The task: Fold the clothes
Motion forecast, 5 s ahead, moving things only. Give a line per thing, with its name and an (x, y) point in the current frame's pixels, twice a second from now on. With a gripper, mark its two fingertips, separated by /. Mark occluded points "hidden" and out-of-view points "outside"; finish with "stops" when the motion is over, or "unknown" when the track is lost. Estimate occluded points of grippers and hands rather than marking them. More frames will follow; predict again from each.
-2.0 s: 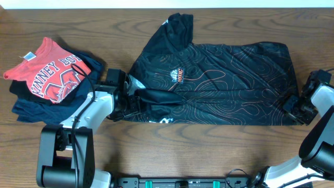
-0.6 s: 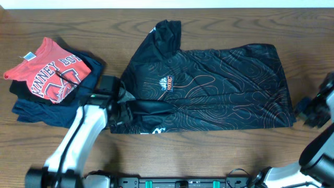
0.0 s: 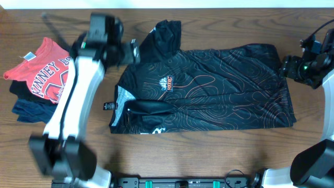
black patterned jersey: (201, 88) (201, 88) (201, 88) (201, 88) (201, 88) (201, 88) (201, 88) (201, 88) (201, 95) (201, 102) (201, 108)
robot's left gripper: (119, 51)/(141, 48) (137, 35)/(155, 35) (142, 39)/(153, 39) (150, 43)/(153, 43) (151, 43)/(151, 43) (149, 42)/(149, 42) (148, 46)/(148, 46) (148, 47)/(148, 47) (146, 51)/(147, 51) (142, 65)/(143, 65) (139, 88)/(139, 88)
robot's right gripper: (277, 69)/(297, 75) (273, 73)/(293, 78) (272, 74)/(293, 79) (272, 72)/(294, 78) (277, 62)/(299, 67) (258, 46)/(279, 48) (254, 43)/(275, 48) (261, 46)/(271, 49) (275, 54)/(277, 55) (294, 75)/(294, 75) (299, 98)/(299, 98)

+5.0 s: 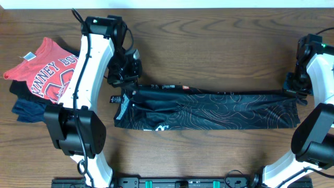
black patterned jersey: (201, 108) (201, 109) (201, 109) (201, 109) (201, 109) (201, 109) (199, 109) (214, 109) (205, 109) (200, 109) (200, 110)
robot's left gripper: (139, 88)/(139, 88) (141, 105)/(141, 105) (139, 107)/(144, 106) (142, 97)/(147, 97) (142, 96)/(148, 95) (142, 96)/(148, 95) (142, 96)/(148, 95) (143, 95)/(148, 94) stops
robot's right gripper: (299, 98)/(299, 98) (292, 99)/(302, 101) (291, 100)/(303, 103) (286, 101)/(306, 107) (286, 109)/(306, 118) (281, 110)/(297, 117) (286, 111)/(286, 111) (306, 100)/(306, 100) (257, 95)/(257, 95) (237, 108)/(237, 108) (230, 110)/(241, 107)

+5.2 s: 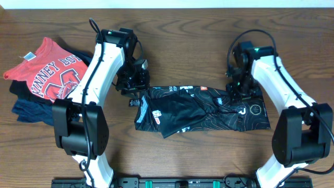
black patterned jersey: (200, 110) (200, 110) (200, 110) (202, 110) (175, 107) (175, 109) (183, 112) (184, 112) stops
robot's left gripper: (140, 95)/(151, 95) (139, 104)/(154, 103) (139, 111)/(156, 111) (156, 115)/(157, 115) (129, 102)/(130, 102) (151, 93)/(152, 93) (191, 107)/(192, 108) (195, 107)/(196, 107) (180, 105)/(189, 107) (133, 74)/(145, 72) (133, 76)/(145, 74)
robot's right gripper: (232, 103)/(243, 101) (236, 98)/(248, 97) (236, 98)/(248, 97) (236, 99)/(248, 97) (236, 99)/(248, 97) (236, 99)/(249, 97) (243, 98)/(255, 97) (243, 99)/(256, 98) (241, 99)/(254, 98) (199, 102)/(215, 96) (181, 108)/(196, 97)

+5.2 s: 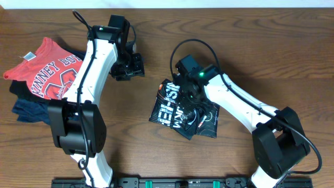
black patterned jersey: (185, 110) (185, 109) (186, 109) (186, 109) (187, 110) (188, 113) (189, 115) (191, 115) (192, 115) (192, 116) (188, 114)
robot's left gripper: (132, 76)/(145, 73) (132, 77)/(145, 74) (132, 77)/(145, 75) (141, 73)/(157, 72) (148, 82)/(164, 82) (148, 82)/(163, 82) (148, 82)/(163, 82) (148, 83)/(164, 83) (158, 91)/(173, 92) (168, 102)/(183, 105) (178, 111)/(179, 111)
robot's right gripper: (183, 109)/(197, 99) (204, 102)/(205, 102) (216, 105)/(225, 105) (206, 109)/(216, 109) (207, 124)/(215, 124) (213, 137)/(213, 137) (209, 146)/(212, 146) (212, 137)/(221, 137) (211, 123)/(219, 123) (215, 129)/(223, 129) (215, 130)/(224, 130)

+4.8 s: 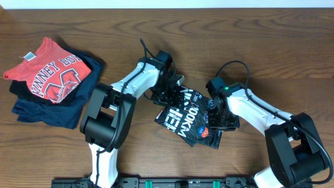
black patterned jersey: (193, 116) (181, 112) (117, 75) (56, 55) (38, 57) (39, 60) (41, 63) stops
robot's left gripper: (173, 105)/(185, 108) (163, 103)/(164, 103) (94, 56)/(96, 56) (37, 45)/(38, 44) (5, 67)/(26, 53) (33, 64)/(56, 52) (84, 91)/(108, 84) (65, 95)/(97, 88) (65, 104)/(97, 96) stops
robot's right gripper: (215, 130)/(224, 130) (217, 130)/(225, 130) (232, 121)/(241, 123) (236, 122)/(245, 123) (234, 121)/(247, 123) (222, 93)/(246, 98) (243, 65)/(270, 72) (268, 88)/(299, 97) (264, 123)/(296, 133) stops

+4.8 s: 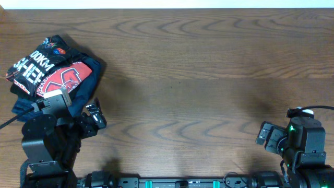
robot's left gripper: (65, 104)/(97, 96) (65, 104)/(97, 96) (66, 104)/(98, 96) (66, 104)/(98, 96) (66, 104)/(98, 96) (64, 108)/(96, 99) (79, 114)/(106, 107) (77, 109)/(104, 101) stops
robot's right gripper: (264, 123)/(296, 133) (270, 115)/(303, 124) (256, 101)/(288, 102) (246, 105)/(276, 104) stops

